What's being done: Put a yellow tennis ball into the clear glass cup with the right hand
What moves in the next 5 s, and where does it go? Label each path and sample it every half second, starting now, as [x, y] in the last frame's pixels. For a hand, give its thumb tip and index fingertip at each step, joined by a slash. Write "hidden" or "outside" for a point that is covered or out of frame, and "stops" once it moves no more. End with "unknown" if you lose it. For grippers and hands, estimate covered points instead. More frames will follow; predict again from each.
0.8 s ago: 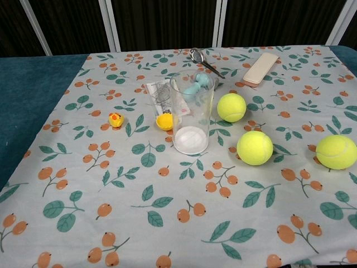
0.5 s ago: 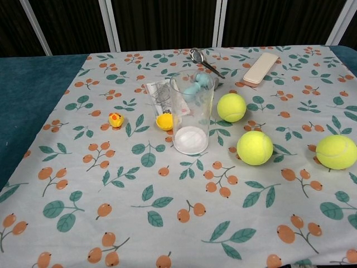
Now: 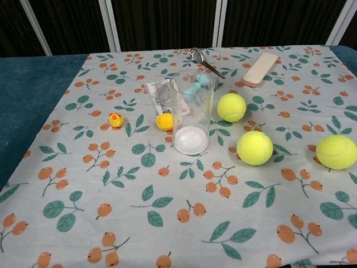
yellow tennis ball: [336, 152] [336, 152] [336, 152] [336, 152] [336, 152] [330, 146] [323, 85] [259, 42] [209, 51] [188, 63] [194, 115]
clear glass cup: [191, 112] [191, 112] [191, 112] [191, 112] [191, 112] [191, 112] [191, 112] [191, 112] [191, 112] [191, 112] [201, 109]
five-fingered robot hand: outside [356, 75]/[339, 27] [356, 125]/[338, 71] [355, 159]/[323, 102] [349, 171]/[312, 120] [335, 164]/[308, 128] [324, 103]/[301, 73] [261, 59]/[242, 24] [211, 68]/[196, 29] [193, 80]/[170, 36] [201, 79]/[170, 17]

